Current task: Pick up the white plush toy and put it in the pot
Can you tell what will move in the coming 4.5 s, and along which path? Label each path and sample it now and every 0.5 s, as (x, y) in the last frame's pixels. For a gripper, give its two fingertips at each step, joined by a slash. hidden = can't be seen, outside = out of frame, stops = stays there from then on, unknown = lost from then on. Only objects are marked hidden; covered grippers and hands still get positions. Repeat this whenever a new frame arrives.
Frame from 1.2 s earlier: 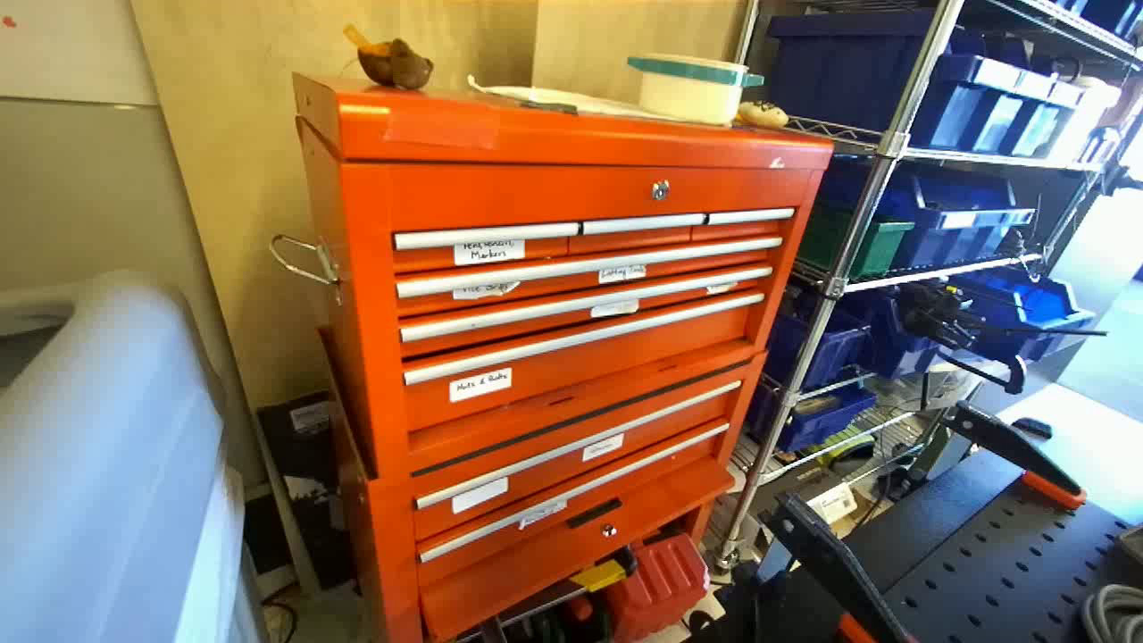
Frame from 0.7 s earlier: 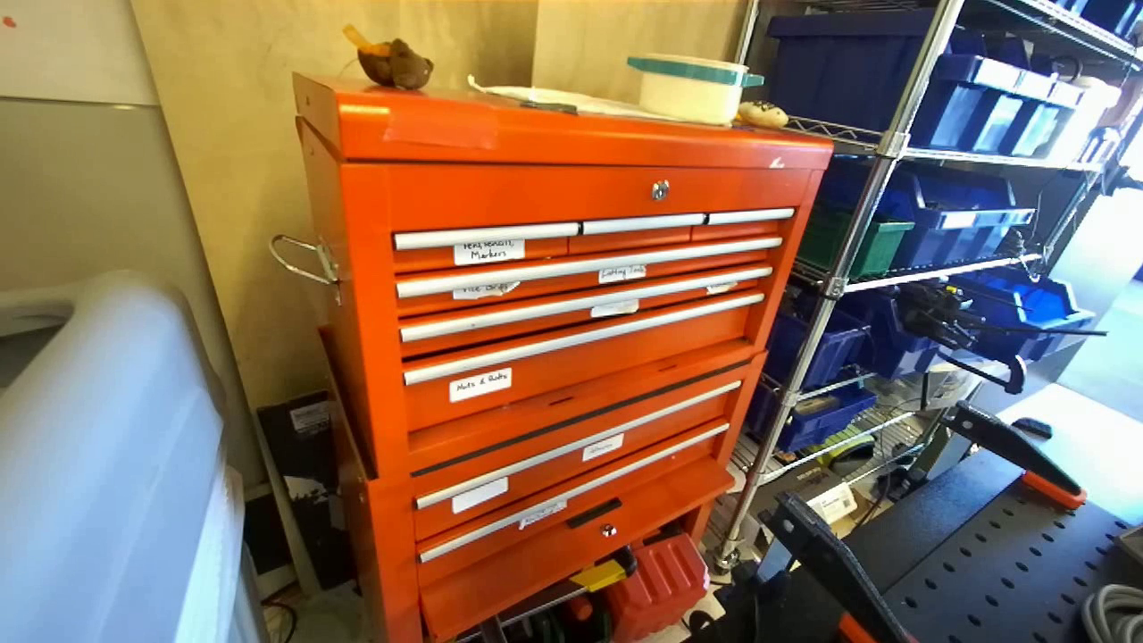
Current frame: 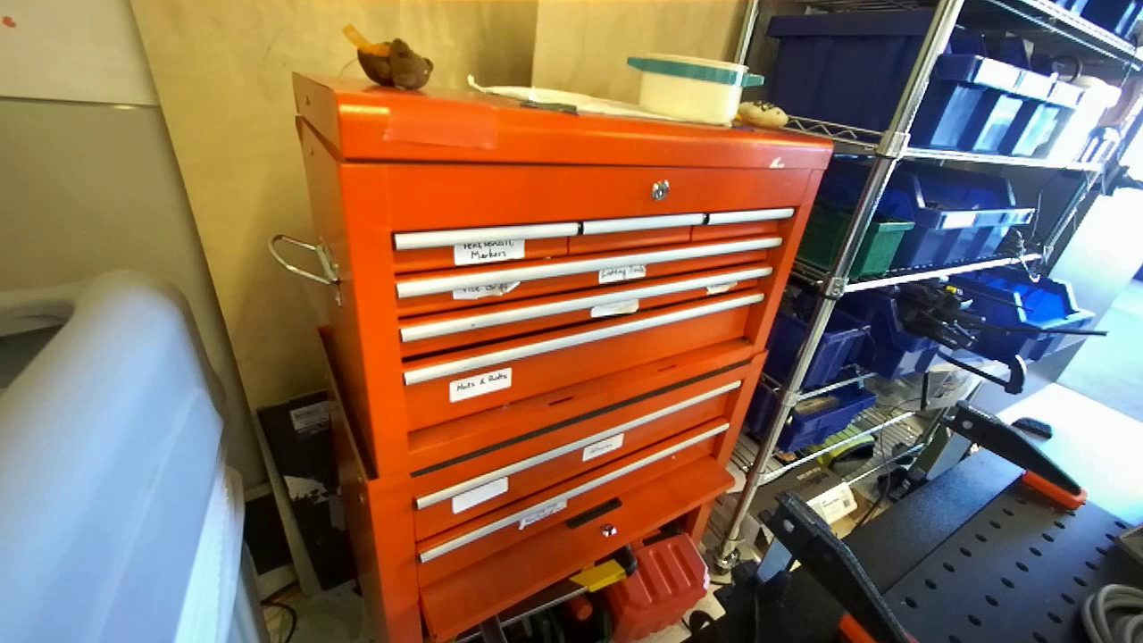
white plush toy: (763, 114) (763, 114) (763, 114) (763, 114) (767, 116) (767, 99) (752, 56) (734, 7) hidden hidden
robot gripper: outside (929, 71)/(1011, 86) (860, 71)/(942, 92) (787, 70)/(868, 98) (746, 90)/(821, 121) (747, 97)/(795, 118) (739, 59)/(775, 76) (722, 11)/(757, 27) (680, 50)/(704, 59) outside

